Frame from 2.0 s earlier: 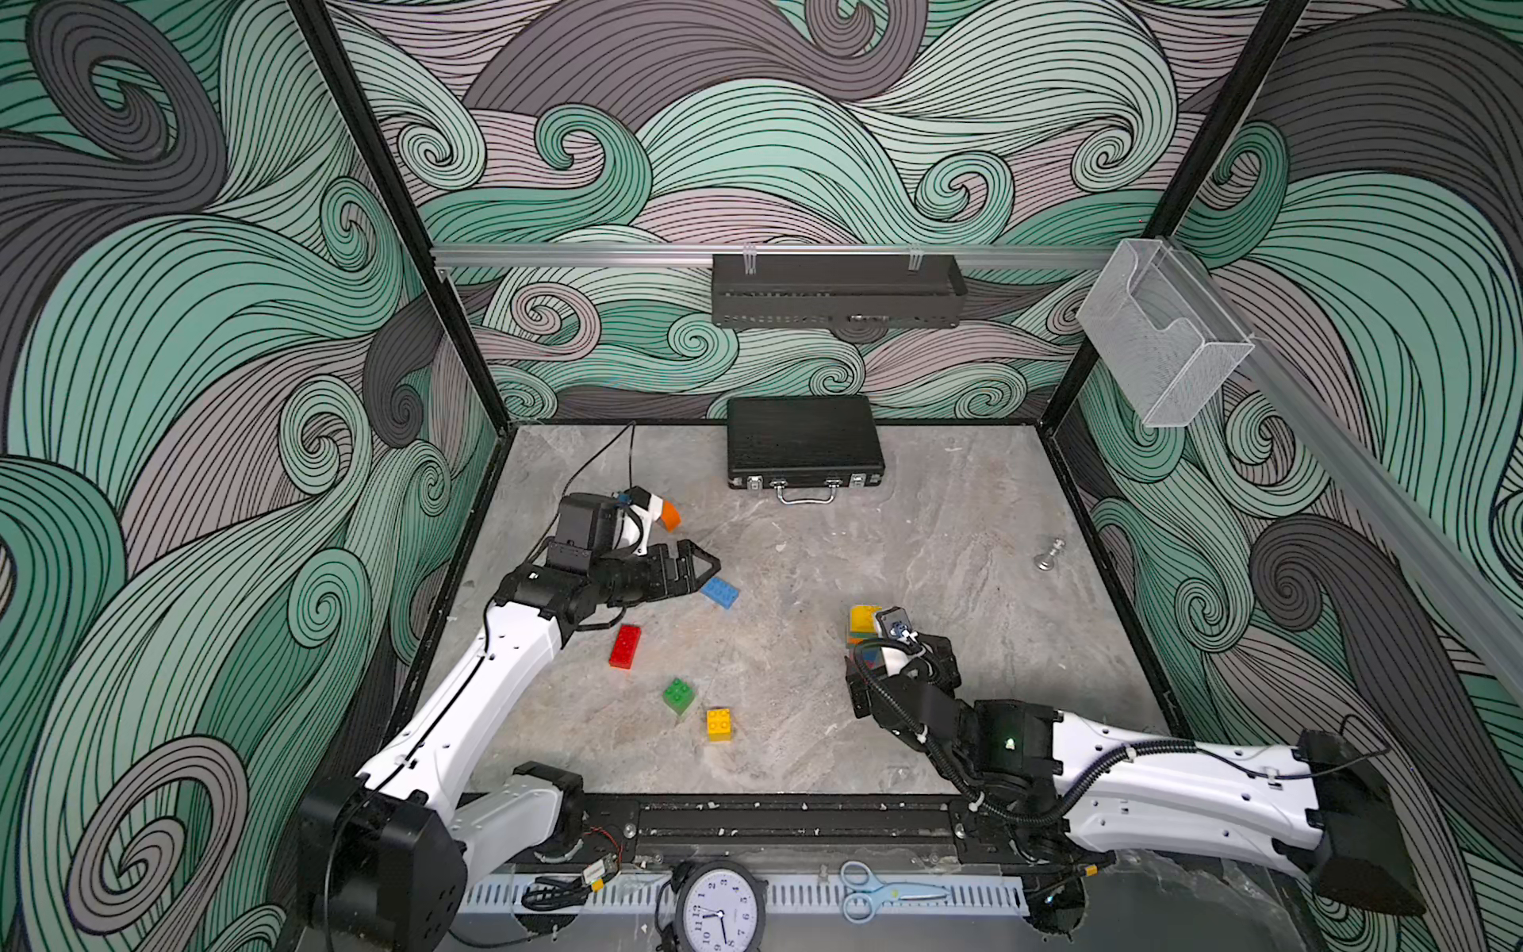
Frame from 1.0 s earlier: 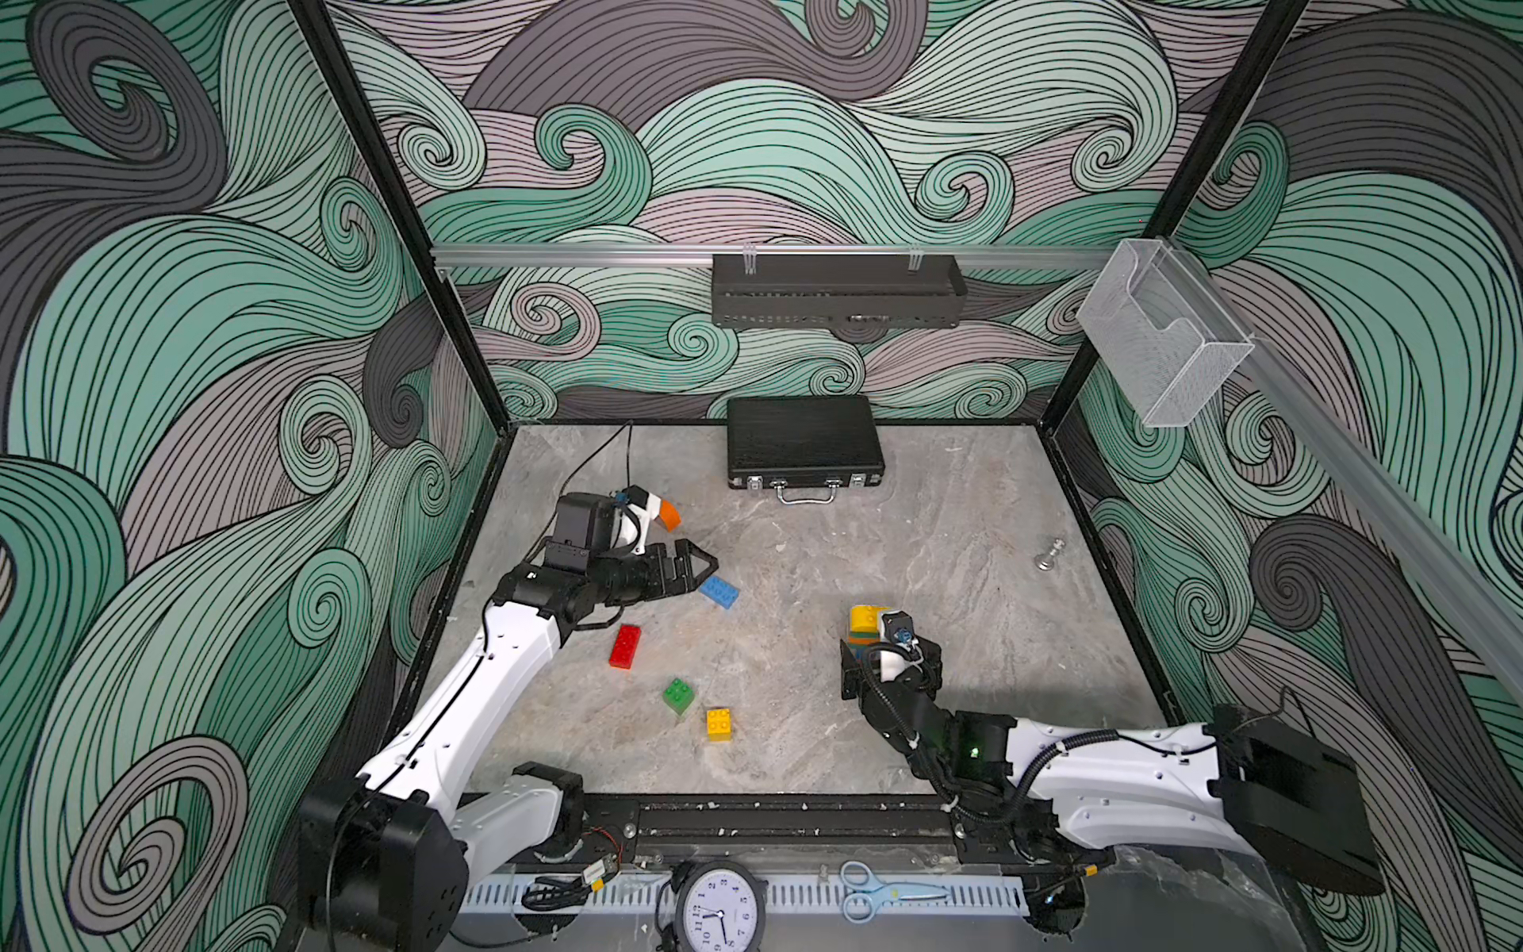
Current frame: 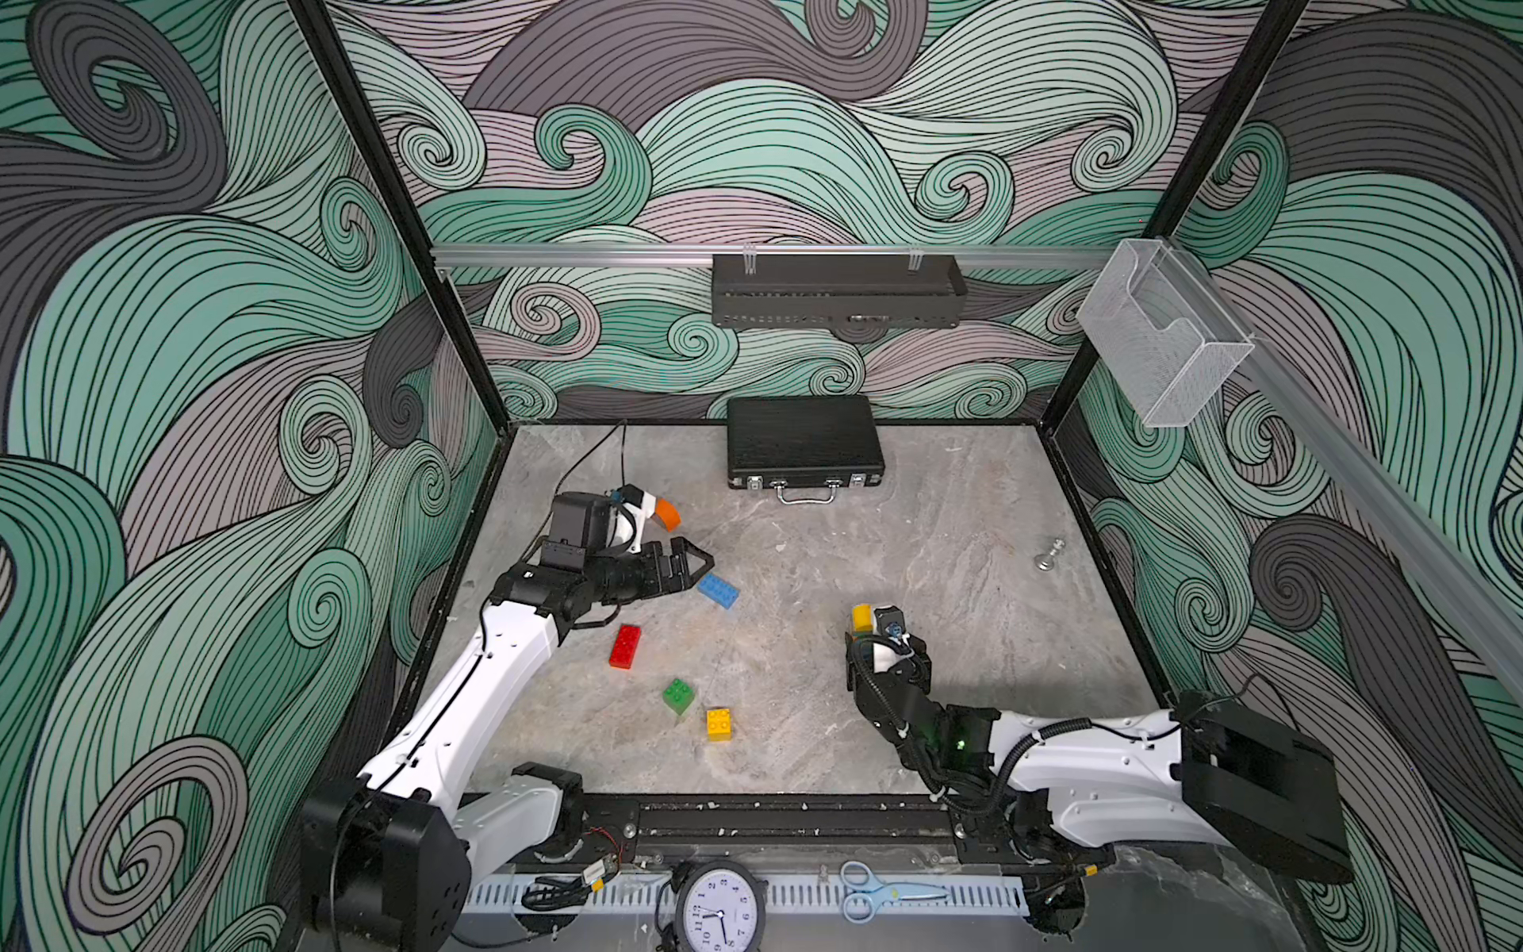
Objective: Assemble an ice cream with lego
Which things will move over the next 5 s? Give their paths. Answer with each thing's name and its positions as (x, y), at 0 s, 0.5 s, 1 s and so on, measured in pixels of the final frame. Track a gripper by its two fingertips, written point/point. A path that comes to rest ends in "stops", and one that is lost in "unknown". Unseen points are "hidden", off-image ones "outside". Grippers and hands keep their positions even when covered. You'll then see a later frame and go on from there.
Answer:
multicolored lego ice cream stack: (869, 645) (876, 630) (892, 650) (895, 664) (895, 670) (895, 684) stops
robot's left gripper: (666, 574)/(711, 562) (666, 574)/(710, 562) (666, 574)/(710, 562) (666, 575)/(710, 562) (665, 578)/(710, 565) (665, 578)/(710, 566) (665, 579)/(710, 567) (664, 580)/(710, 568) (664, 581)/(710, 569) (658, 590)/(705, 576) (644, 669)/(689, 648)
robot's right gripper: (849, 635)/(891, 628) (852, 608)/(895, 600) (873, 640)/(915, 634) (870, 650)/(910, 645) (868, 662)/(907, 657) (869, 678)/(908, 673) (869, 685)/(908, 679) (871, 687)/(909, 681) (867, 688)/(915, 679) (866, 667)/(923, 655) (867, 646)/(924, 631)

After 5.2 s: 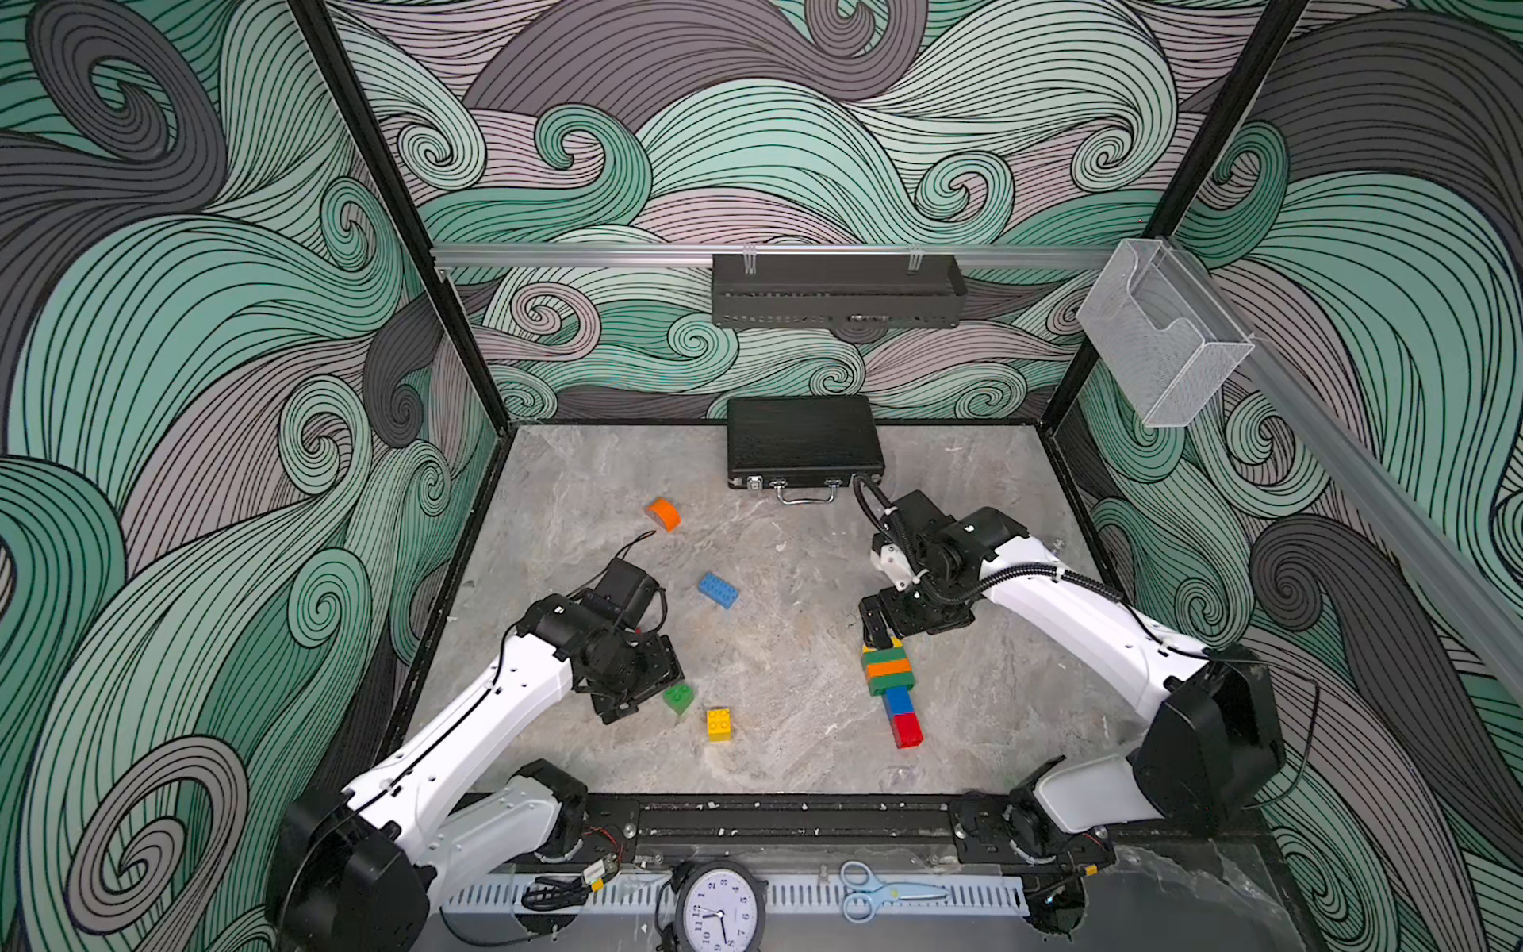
small green lego brick: (678, 695) (678, 695) (681, 695) (709, 664) (728, 654) (733, 659) (735, 659) hidden hidden hidden hidden
small yellow lego brick: (719, 724) (719, 724) (719, 724) (719, 724) (719, 724) (719, 724) (719, 724) (719, 724) (717, 725) (723, 714) (729, 678)
robot's left gripper: (639, 707)/(682, 680) (647, 712)/(688, 682) (664, 702)/(697, 679) (705, 660)/(714, 656) (725, 651)/(737, 648) (724, 655)/(745, 653) (714, 668)/(750, 665) (690, 719)/(738, 714) (698, 724)/(734, 719) (712, 721)/(720, 720) (729, 663)/(744, 661)
robot's right gripper: (868, 642)/(925, 626) (877, 635)/(936, 620) (883, 638)/(943, 623) (881, 658)/(940, 647) (883, 654)/(942, 645) (888, 652)/(947, 646) (894, 654)/(951, 649) (896, 655)/(954, 650) (907, 656)/(966, 650) stops

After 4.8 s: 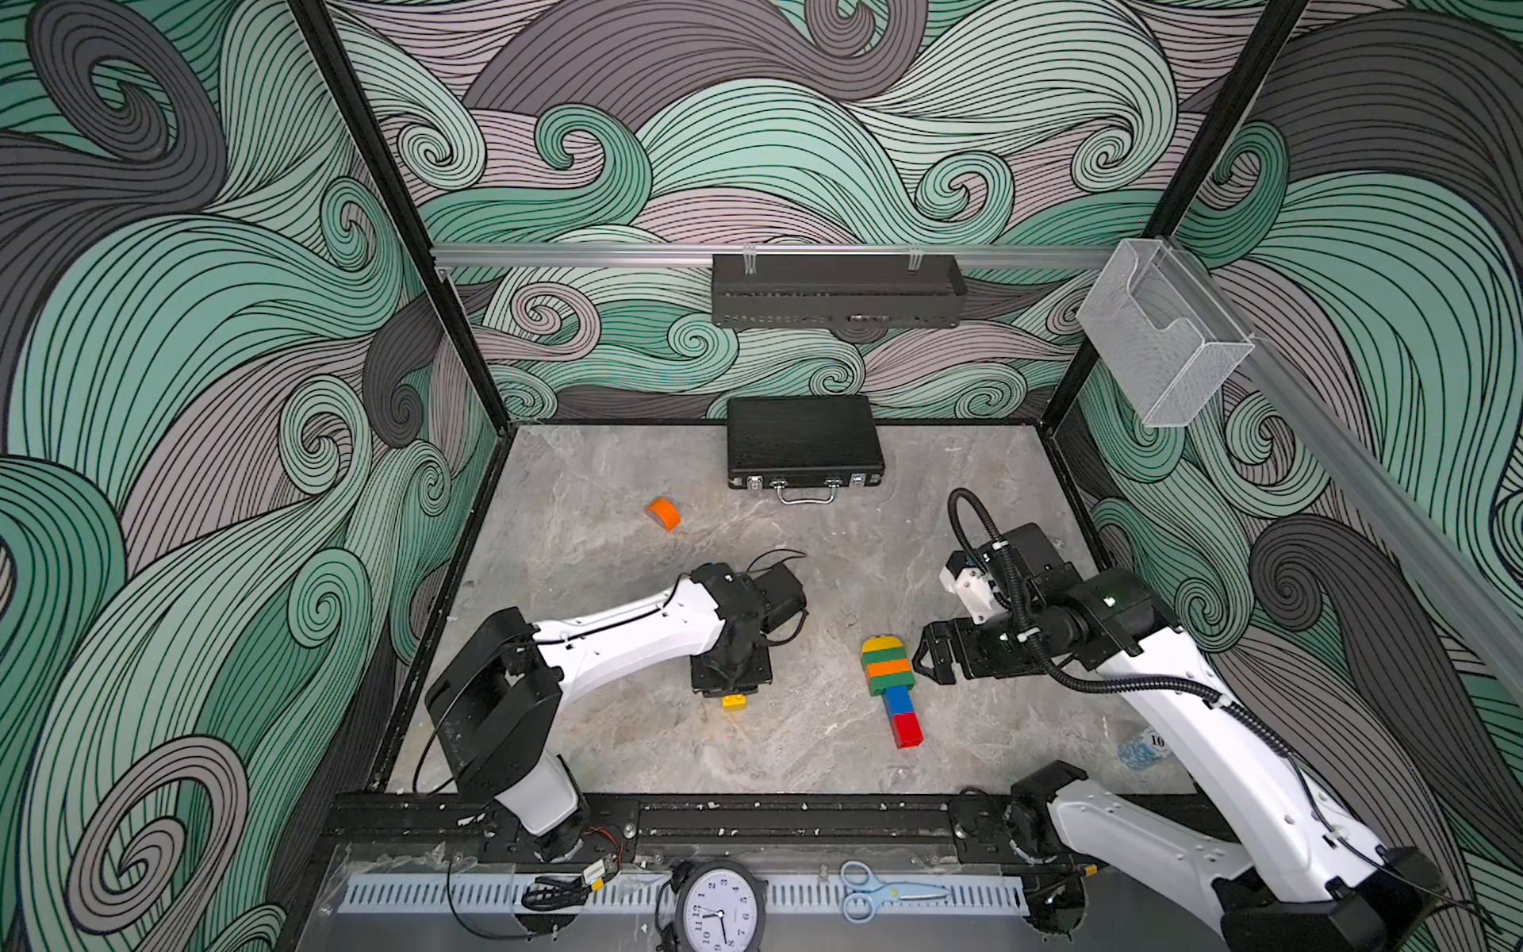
small yellow lego brick: (733, 695) (723, 652) (729, 645) (733, 648) stops
robot's left gripper: (726, 690)/(739, 689) (716, 648)/(731, 646) (724, 640)/(738, 638) stops
robot's right gripper: (916, 665)/(977, 660) (906, 657)/(965, 653) (892, 650)/(948, 649) stops

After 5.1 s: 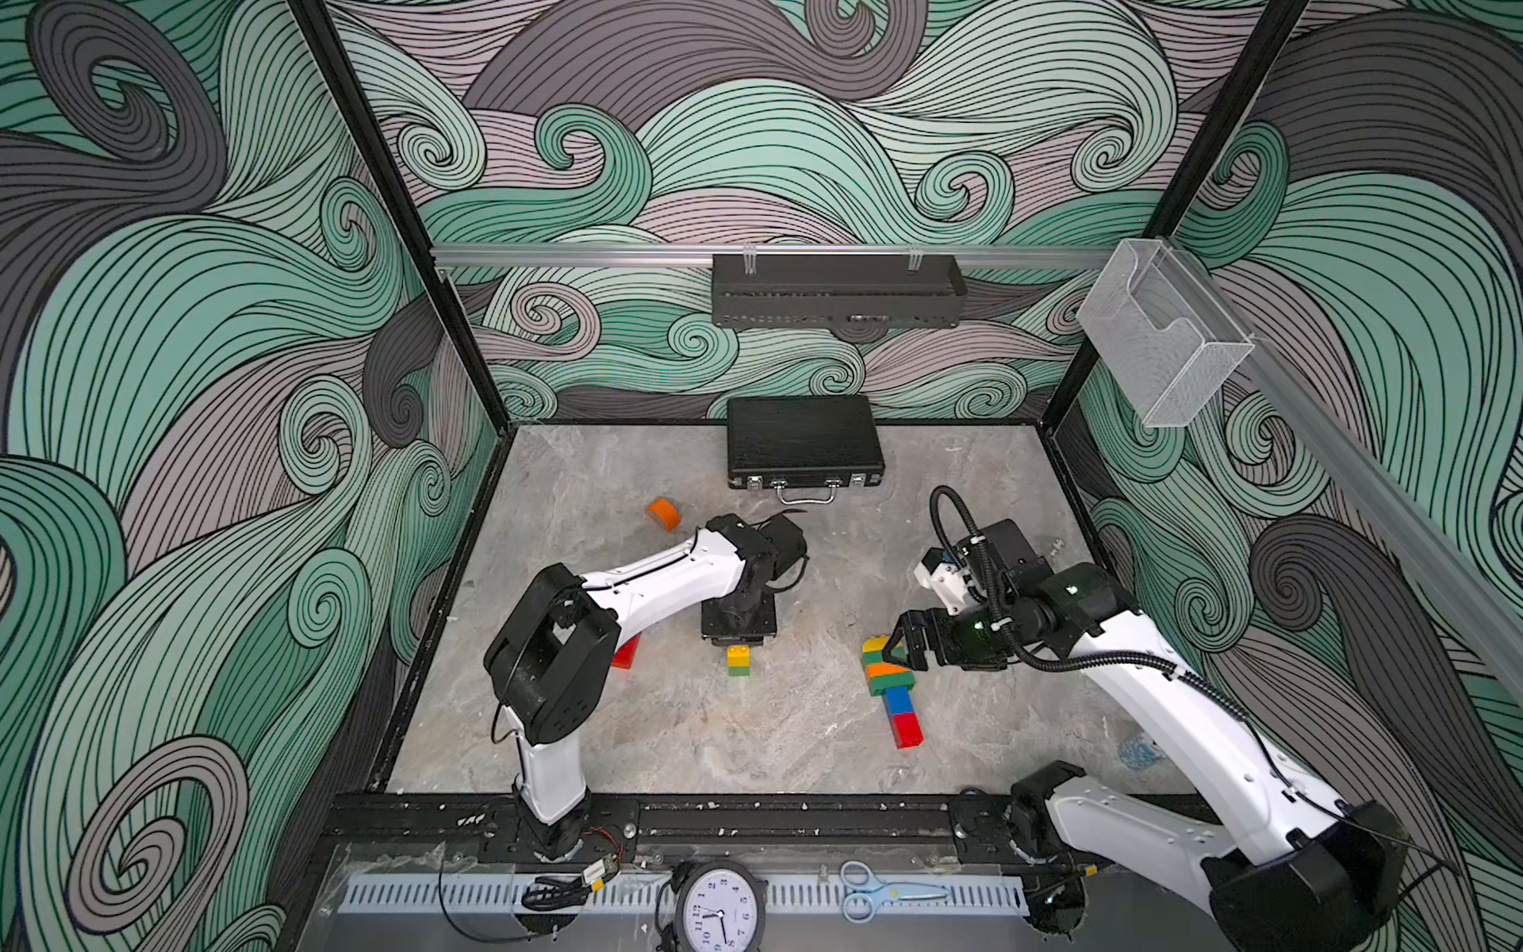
robot's left gripper: (731, 646)/(745, 645) (726, 647)/(740, 646) (726, 646)/(741, 645) (724, 647)/(743, 646) (719, 645)/(749, 644) (704, 637)/(754, 636) (693, 582)/(750, 599) (693, 582)/(744, 603) stops

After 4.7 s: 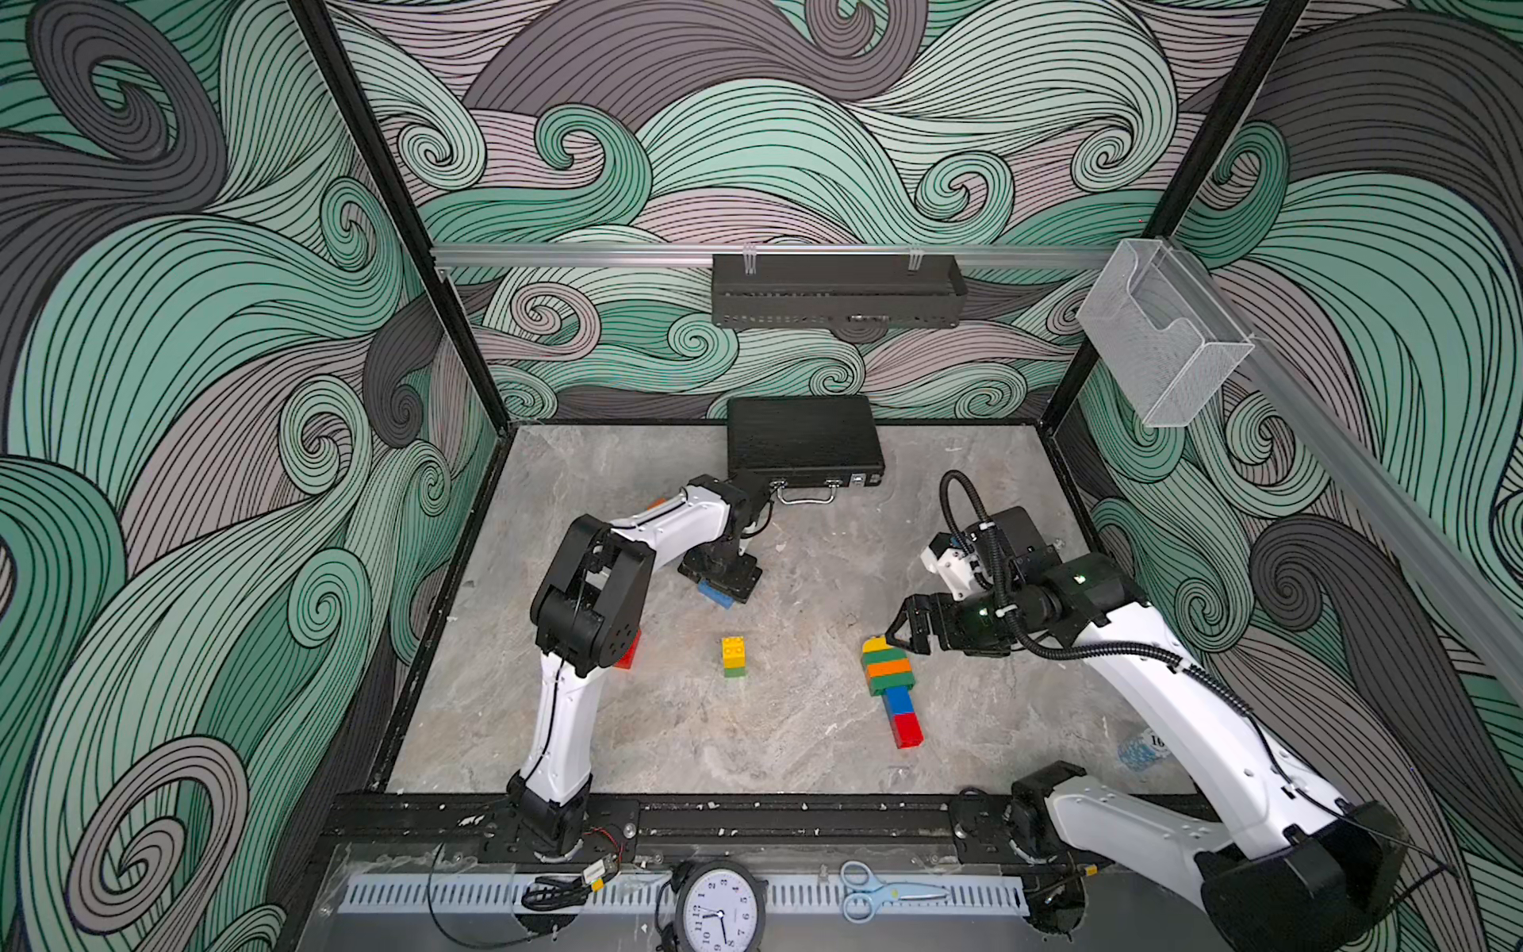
long light blue lego brick: (716, 590) (714, 590) (706, 586) (710, 595) (718, 609) (726, 623) (734, 637) (735, 645) stops
robot's left gripper: (700, 580)/(739, 600) (701, 586)/(731, 600) (693, 585)/(726, 592) (690, 594)/(728, 590) (712, 624)/(752, 619) (714, 638)/(753, 634) (717, 640)/(757, 637) (715, 647)/(754, 645) stops

